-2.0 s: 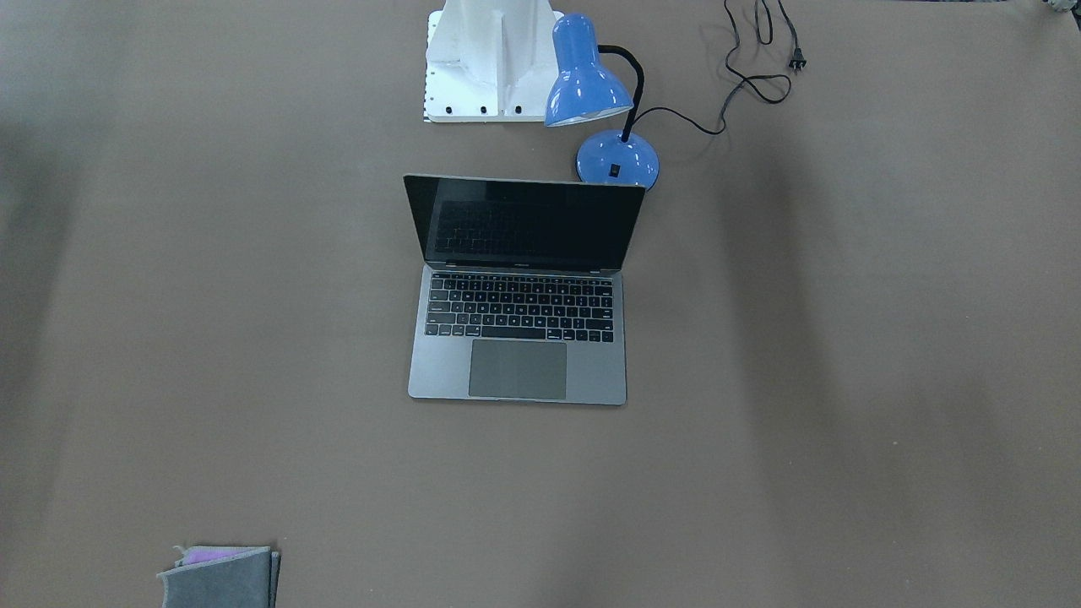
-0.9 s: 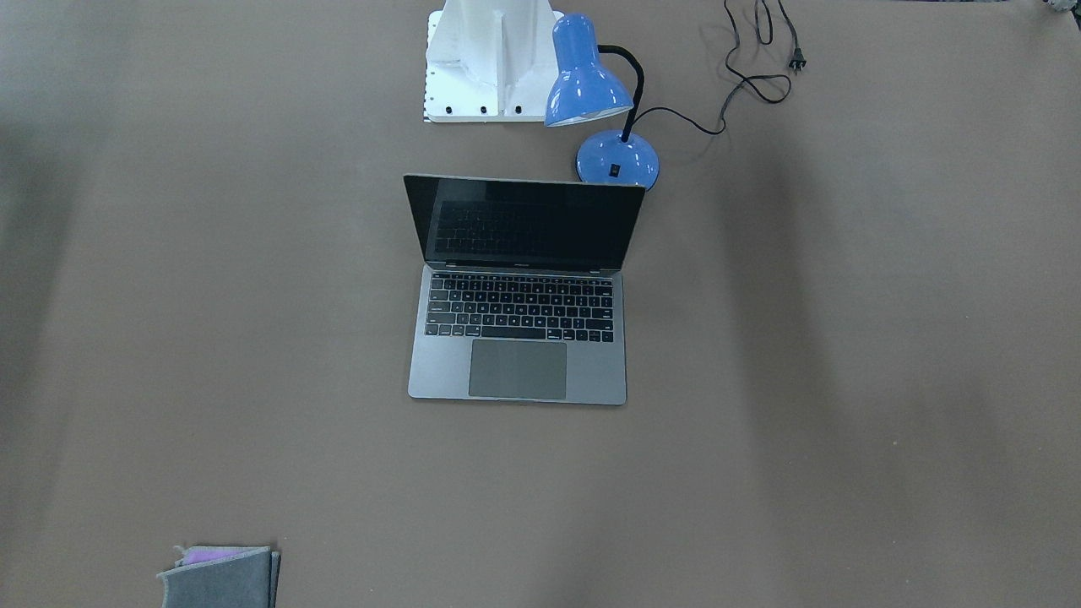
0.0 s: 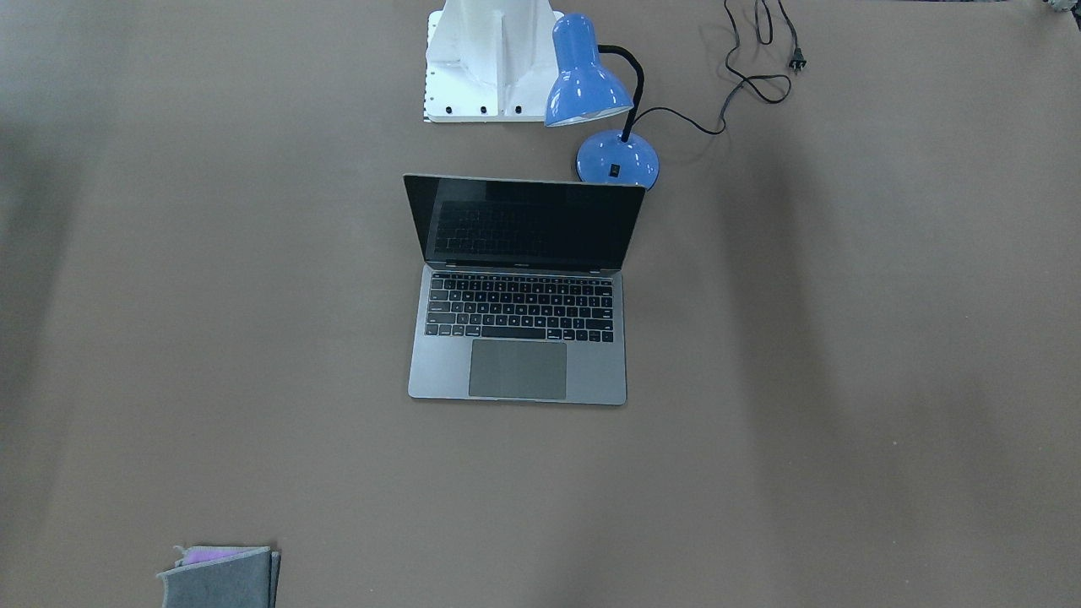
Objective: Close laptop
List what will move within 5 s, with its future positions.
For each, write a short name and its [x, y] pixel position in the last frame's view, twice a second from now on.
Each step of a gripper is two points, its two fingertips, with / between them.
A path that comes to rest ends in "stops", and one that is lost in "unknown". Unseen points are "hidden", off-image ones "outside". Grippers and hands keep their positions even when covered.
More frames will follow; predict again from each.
robot's left gripper: outside outside outside outside outside [973, 316]/[918, 309] [832, 273]/[799, 268] [747, 221]/[747, 221] [688, 192]/[688, 192] [651, 173]/[651, 173] [625, 164]/[625, 164]
robot's right gripper: outside outside outside outside outside [141, 271]/[77, 287] [262, 199]/[234, 205] [324, 135]/[324, 135] [364, 105]/[364, 105] [398, 104]/[398, 104] [424, 128]/[424, 128]

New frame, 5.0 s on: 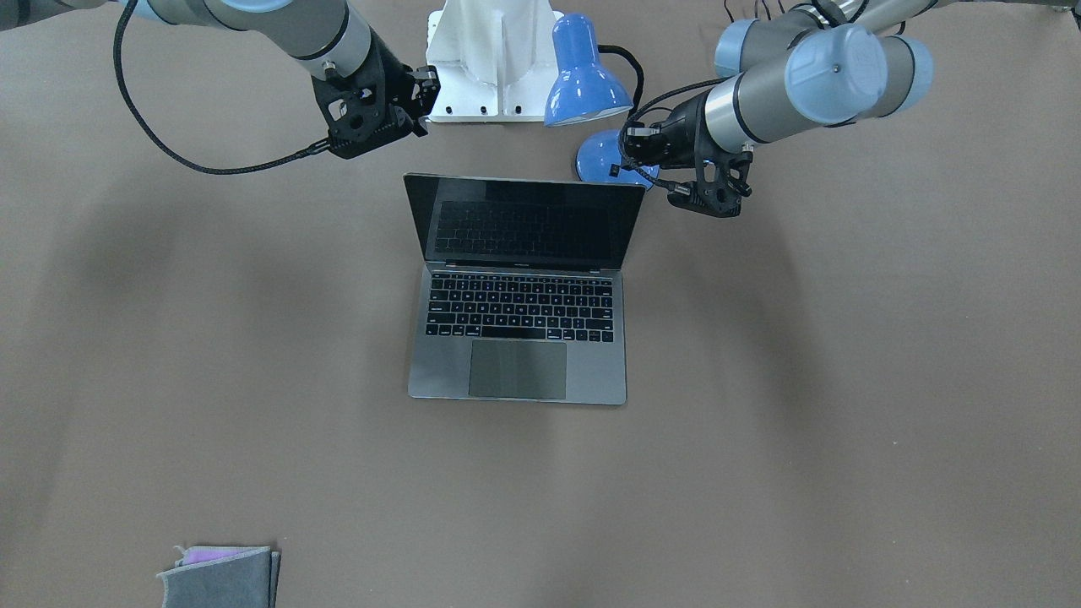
silver laptop: [520, 289] [520, 297] [519, 305] [519, 314] [519, 325] stops
robot's left gripper: [623, 164]/[623, 164] [603, 169]/[603, 169] [592, 179]/[592, 179] [590, 226]/[590, 226] [593, 281]/[593, 281] [592, 320]/[592, 320] [598, 340]/[598, 340] [596, 376]/[596, 376] [594, 381]/[594, 381] [615, 361]/[610, 360] [807, 348]/[762, 346]
robot's right gripper: [424, 130]/[424, 130] [422, 162]/[422, 162] [426, 193]/[426, 193] [421, 218]/[421, 218] [441, 271]/[441, 271] [456, 330]/[456, 330] [466, 377]/[466, 377] [475, 389]/[475, 389] [477, 391]/[477, 391] [451, 387]/[450, 387] [307, 368]/[269, 371]

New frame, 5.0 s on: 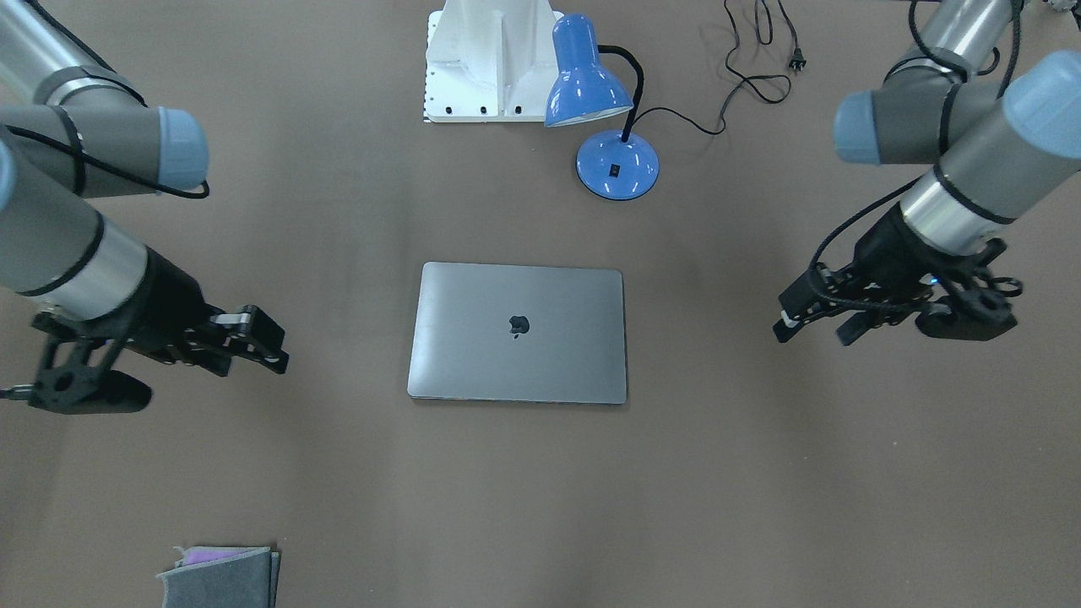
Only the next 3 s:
robot's left gripper: [826, 344]/[777, 341] [975, 307]/[915, 306] [1068, 274]/[1007, 275] outside outside stops
robot's right gripper: [288, 366]/[244, 369] [56, 345]/outside outside outside stops

